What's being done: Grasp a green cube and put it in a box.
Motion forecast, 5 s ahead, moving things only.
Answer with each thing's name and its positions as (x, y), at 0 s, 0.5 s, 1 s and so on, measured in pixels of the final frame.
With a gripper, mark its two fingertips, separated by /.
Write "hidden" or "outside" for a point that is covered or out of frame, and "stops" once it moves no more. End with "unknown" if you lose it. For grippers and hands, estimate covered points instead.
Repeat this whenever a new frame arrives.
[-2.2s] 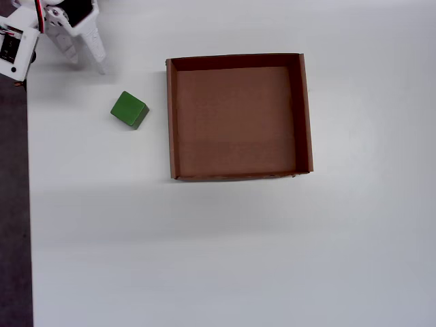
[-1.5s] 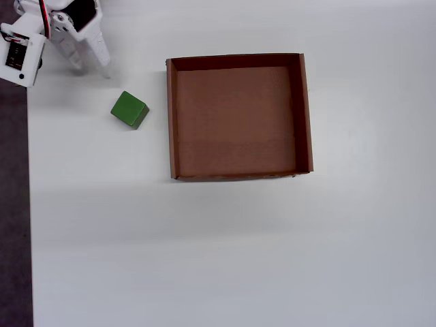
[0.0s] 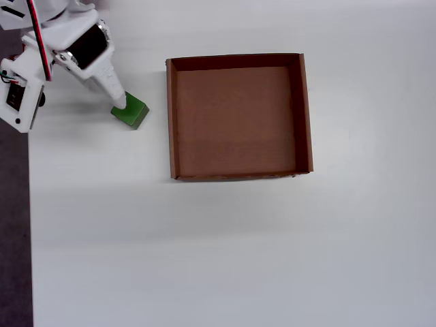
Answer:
green cube: (129, 110) (129, 110) (129, 110) (129, 110) (129, 110) (129, 110) (128, 110) (127, 109) (133, 103) (144, 94) (169, 89)
gripper: (92, 93)/(99, 103) (96, 99)/(108, 116) (101, 102)/(113, 121) (108, 99)/(122, 117) (112, 102)/(125, 118) (112, 101)/(123, 114) (113, 99)/(122, 111) (113, 101)/(118, 107) (116, 98)/(121, 104) (119, 101)/(125, 106) (157, 84)/(164, 88)

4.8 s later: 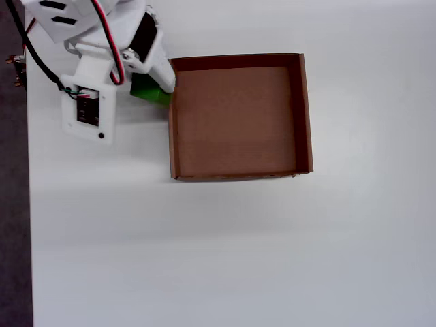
green cube: (151, 88) (196, 91) (213, 98) (216, 105) (222, 106) stops
gripper: (135, 87)/(142, 92) (181, 91)/(188, 94) (198, 96)/(205, 99) (203, 104)/(210, 107) (209, 108)/(216, 110) (211, 110)/(222, 114) (168, 103)/(180, 110) (95, 97)/(103, 107) (76, 68)/(80, 78) (70, 63)/(74, 72) (70, 58)/(73, 67)

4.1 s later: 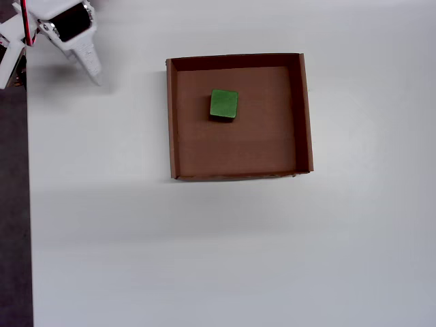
gripper: (74, 68)/(78, 77) (71, 62)/(74, 72) (70, 58)/(73, 67) stops

